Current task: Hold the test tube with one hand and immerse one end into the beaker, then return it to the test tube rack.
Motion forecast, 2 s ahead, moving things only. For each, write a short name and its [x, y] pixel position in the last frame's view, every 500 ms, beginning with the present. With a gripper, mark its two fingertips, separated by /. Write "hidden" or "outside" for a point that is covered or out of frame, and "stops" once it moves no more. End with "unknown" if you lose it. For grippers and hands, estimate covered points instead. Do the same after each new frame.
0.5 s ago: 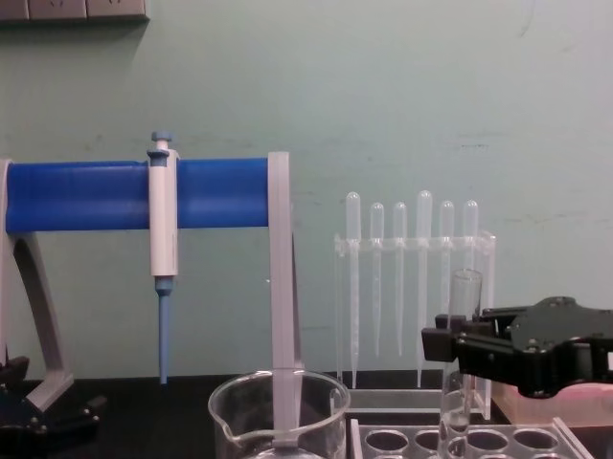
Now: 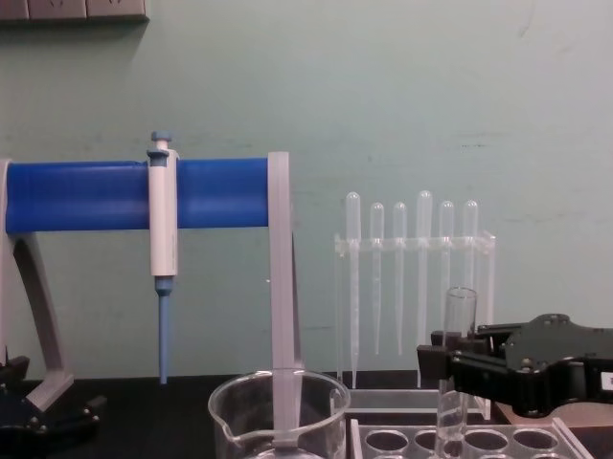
clear glass test tube: [455, 378] [461, 384] [459, 390] [454, 392] [454, 392]
robot's right gripper: [427, 362]/[438, 350] [427, 361]/[438, 347] [414, 372]/[445, 336] [417, 272]/[468, 232] [539, 246]/outside

